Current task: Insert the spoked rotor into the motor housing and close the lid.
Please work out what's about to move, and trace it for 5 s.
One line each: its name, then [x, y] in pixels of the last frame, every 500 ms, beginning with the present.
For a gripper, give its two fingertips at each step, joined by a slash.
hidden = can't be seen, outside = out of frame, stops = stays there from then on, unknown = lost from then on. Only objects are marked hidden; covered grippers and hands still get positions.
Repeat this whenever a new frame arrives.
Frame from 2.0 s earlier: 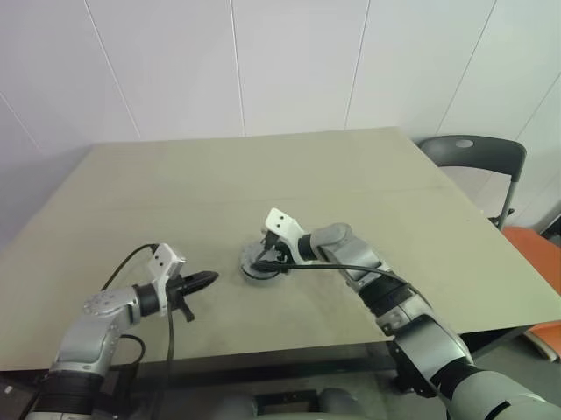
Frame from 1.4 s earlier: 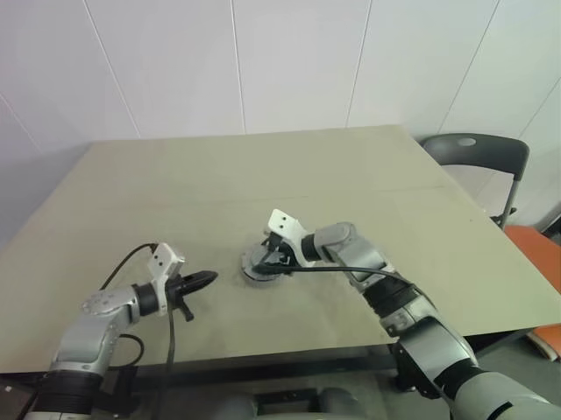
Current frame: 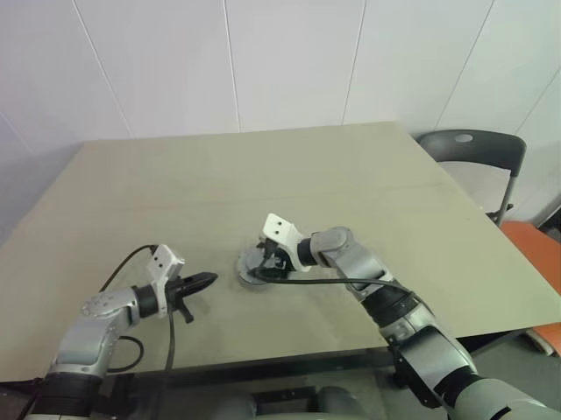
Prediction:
gray round lid: [257, 265] [255, 265] [255, 265] [252, 268] [248, 268] [250, 266] [251, 249] [259, 258] stops
left gripper: [217, 276]/[216, 277] [218, 276]/[216, 278] [218, 276]/[216, 278] [216, 277]/[214, 279] [216, 279]/[214, 281] [217, 278]/[215, 279] [217, 277]/[215, 279] [217, 278]/[215, 280] [217, 278]/[215, 280] [230, 259]/[227, 261] [245, 235]/[243, 238]
right gripper: [247, 273]/[256, 247] [245, 274]/[254, 248] [245, 274]/[254, 248] [244, 280]/[252, 252] [238, 277]/[246, 250] [240, 274]/[248, 248] [241, 259]/[250, 232] [249, 270]/[255, 241] [245, 266]/[254, 239] stops

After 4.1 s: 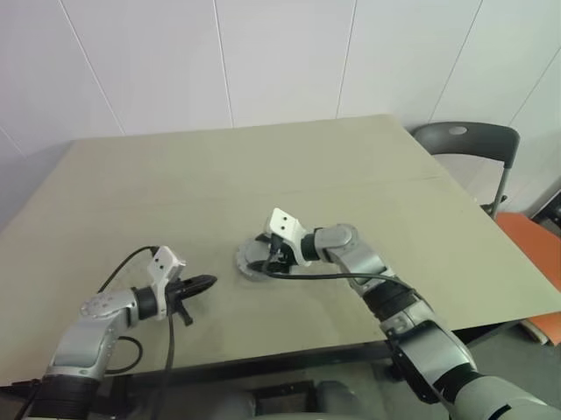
left gripper: [217, 278]/[215, 280] [233, 254]/[230, 257] [248, 231]/[246, 233] [272, 234]/[269, 239] [272, 248]/[269, 252] [270, 248]/[267, 252] [266, 251]/[264, 254] [266, 252]/[264, 255] [265, 254]/[262, 256] [249, 236]/[247, 240] [234, 219]/[231, 223]
right gripper: [246, 266]/[254, 239] [248, 265]/[256, 239] [249, 264]/[257, 239] [251, 264]/[259, 239] [251, 264]/[260, 239] [254, 259]/[268, 237] [273, 249]/[291, 234] [280, 257]/[278, 245] [280, 264]/[259, 249] [275, 260]/[260, 247] [269, 255]/[260, 245]

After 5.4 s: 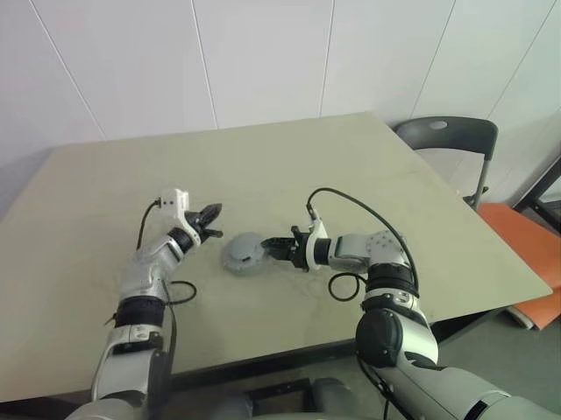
gray round lid: [245, 251] [242, 239] [231, 230] [224, 225] [220, 206] [221, 195] [222, 194] [218, 200] [214, 201] [209, 200] [204, 198]
gray round motor housing: [245, 255] [242, 244] [232, 236] [225, 230] [221, 211] [222, 199] [223, 199] [219, 205] [215, 206] [210, 204] [204, 202]
left gripper: [222, 205]/[219, 210] [207, 207]/[205, 215] [201, 205]/[198, 220] [201, 207]/[199, 229] [202, 200]/[202, 225] [202, 191]/[207, 217] [205, 188]/[209, 214] [210, 192]/[214, 218] [207, 191]/[211, 215] [201, 189]/[204, 210] [195, 188]/[198, 204]
right gripper: [265, 251]/[260, 243] [261, 235]/[256, 227] [252, 226]/[246, 217] [244, 222]/[239, 212] [241, 202]/[237, 193] [243, 192]/[239, 182] [243, 192]/[239, 181] [238, 197]/[235, 185] [237, 200]/[231, 187] [235, 203]/[228, 188] [233, 206]/[224, 188]

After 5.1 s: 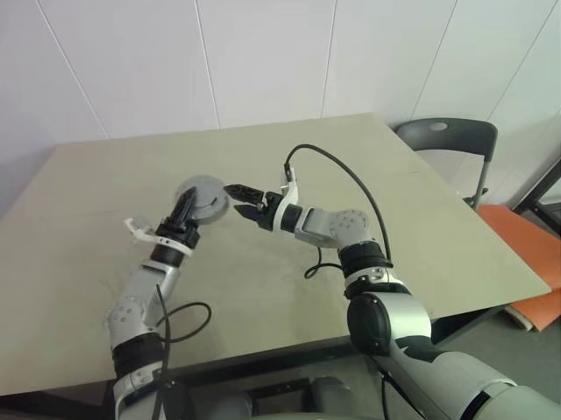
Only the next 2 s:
gray round lid: [202, 198] [129, 214] [106, 228] [113, 242] [126, 246]
gray round motor housing: [203, 202] [130, 217] [107, 232] [113, 245] [127, 249]
left gripper: [194, 187]/[196, 203] [122, 204]/[125, 217] [101, 217]/[104, 230] [113, 229]/[115, 243] [127, 246]/[161, 253]
right gripper: [233, 207]/[224, 188] [230, 184]/[226, 177] [224, 182]/[222, 179] [221, 192]/[219, 189] [250, 215]/[261, 202]

